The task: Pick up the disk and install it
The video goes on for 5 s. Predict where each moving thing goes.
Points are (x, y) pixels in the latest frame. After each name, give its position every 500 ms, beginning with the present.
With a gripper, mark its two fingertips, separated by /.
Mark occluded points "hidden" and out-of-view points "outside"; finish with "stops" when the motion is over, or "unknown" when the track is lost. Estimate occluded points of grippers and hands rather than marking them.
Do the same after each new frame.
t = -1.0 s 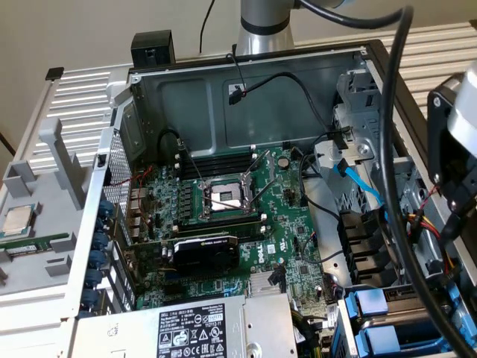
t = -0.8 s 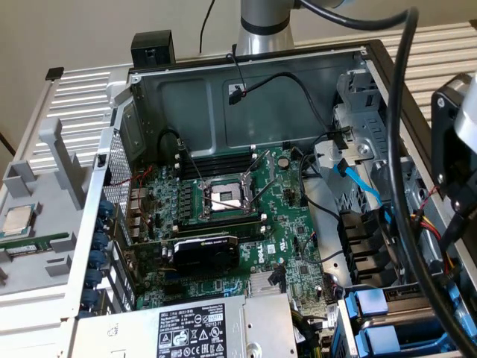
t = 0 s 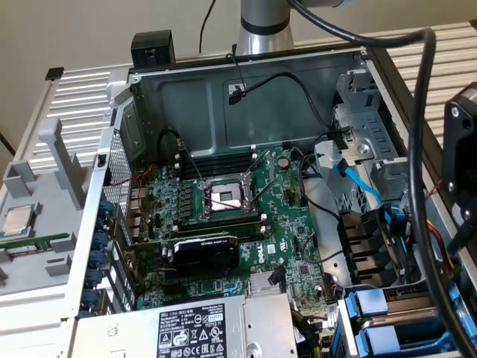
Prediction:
black robot gripper: (451, 253)/(467, 246) (451, 255)/(468, 249) (450, 258)/(468, 252) (450, 261)/(469, 256) (449, 263)/(470, 259) (449, 262)/(470, 258) (450, 262)/(471, 260) (453, 264)/(473, 263) stops

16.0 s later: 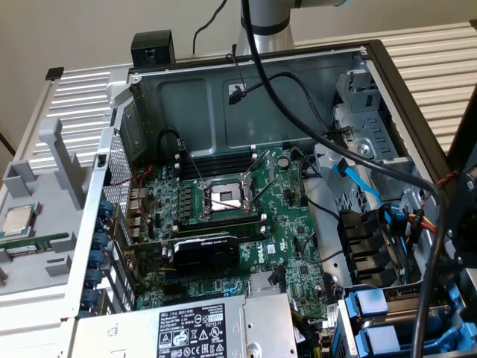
black robot gripper: (438, 268)/(461, 271) (435, 267)/(459, 270) (434, 266)/(458, 269) (434, 266)/(458, 269) (434, 267)/(458, 270) (434, 268)/(458, 272) (437, 275)/(458, 285) (441, 283)/(458, 300) (443, 285)/(458, 306) stops

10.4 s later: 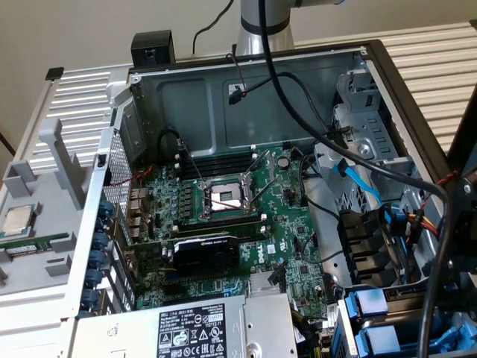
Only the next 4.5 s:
black robot gripper: (440, 286)/(453, 307) (440, 286)/(453, 307) (441, 286)/(455, 307) (443, 286)/(456, 307) (443, 286)/(457, 307) (444, 287)/(457, 308) (445, 287)/(458, 308) (448, 289)/(461, 310) stops

